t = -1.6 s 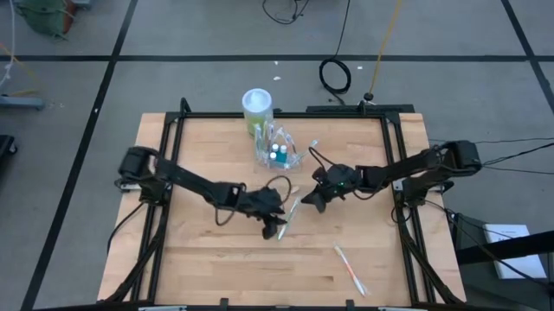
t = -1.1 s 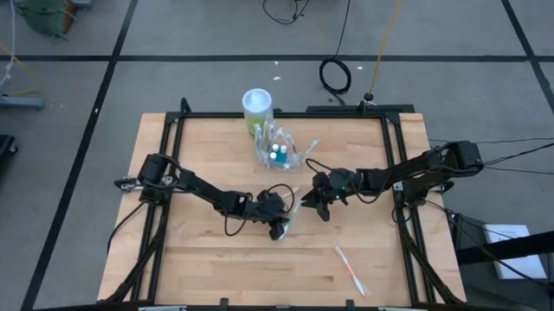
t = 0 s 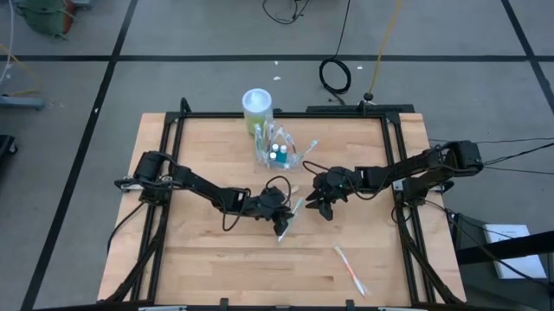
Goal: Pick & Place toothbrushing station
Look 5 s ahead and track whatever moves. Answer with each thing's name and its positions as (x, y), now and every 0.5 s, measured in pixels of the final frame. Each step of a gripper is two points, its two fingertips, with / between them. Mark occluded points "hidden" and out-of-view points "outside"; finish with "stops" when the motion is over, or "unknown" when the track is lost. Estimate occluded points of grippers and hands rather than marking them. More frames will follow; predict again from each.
green and white toothbrush: (290, 219) (284, 211) (277, 202) (271, 194) (275, 178) (280, 177) (284, 176) (296, 169) (311, 150) (304, 153) (303, 154)
robot's left gripper: (290, 211)/(293, 216) (285, 215)/(289, 223) (281, 227)/(282, 227) (267, 197)/(267, 197) (270, 179)/(270, 179) (275, 176)/(275, 176) (276, 176)/(276, 177) (269, 175)/(271, 184) (269, 171)/(271, 178) (273, 174)/(276, 181) (284, 183)/(286, 192)
robot's right gripper: (305, 206)/(305, 200) (304, 205)/(304, 199) (304, 204)/(304, 198) (296, 191)/(297, 184) (291, 180)/(291, 172) (282, 176)/(282, 168) (282, 170)/(282, 169) (298, 166)/(298, 166) (309, 146)/(310, 145) (301, 151)/(303, 149) (309, 154)/(313, 148)

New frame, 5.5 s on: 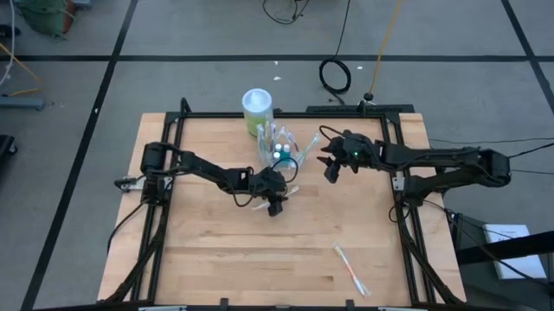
orange and white toothbrush: (277, 199) (267, 185) (270, 144) (272, 140) (271, 140) (265, 144) stops
orange and white toothbrush: (351, 270) (351, 270) (351, 270) (351, 270) (351, 270) (351, 270) (351, 270) (351, 270) (338, 250) (314, 217) (291, 184)
robot's left gripper: (283, 194)/(285, 202) (278, 185)/(278, 185) (273, 146)/(273, 146) (283, 131)/(283, 131) (279, 139)/(279, 139) (268, 145)/(269, 145) (264, 146)/(270, 151) (253, 135)/(264, 142) (253, 136)/(264, 143) (256, 135)/(267, 143) (257, 140)/(267, 149)
robot's right gripper: (317, 156)/(321, 149) (317, 151)/(320, 143) (316, 149)/(319, 142) (315, 146)/(318, 139) (315, 147)/(318, 140) (314, 150)/(317, 144) (330, 196)/(332, 190) (344, 256)/(346, 252) (336, 256)/(338, 252) (328, 239)/(328, 239) (286, 190)/(286, 190)

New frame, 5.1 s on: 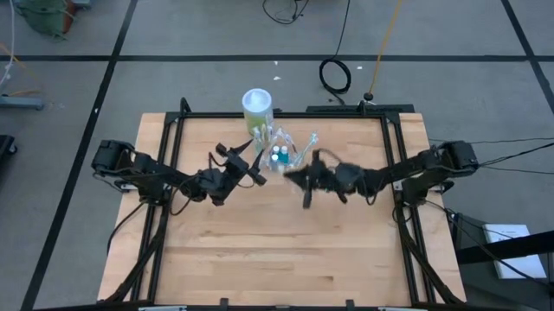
orange and white toothbrush: (287, 177) (293, 155) (297, 142) (297, 144) (297, 146) (298, 149) (302, 151) stops
robot's left gripper: (254, 141)/(264, 149) (247, 141)/(258, 149) (247, 140)/(258, 148) (246, 139)/(258, 147) (246, 140)/(258, 147) (246, 140)/(258, 147) (242, 147)/(251, 154) (228, 157)/(228, 158) (208, 171)/(208, 171) (222, 187)/(222, 187) (219, 174)/(219, 174)
robot's right gripper: (284, 176)/(284, 176) (299, 138)/(299, 138) (302, 125)/(302, 125) (300, 132)/(300, 132) (300, 132)/(300, 132) (294, 142)/(294, 142) (308, 151)/(308, 151) (304, 160)/(308, 155) (327, 178)/(328, 171) (346, 190)/(346, 190) (351, 192)/(351, 192)

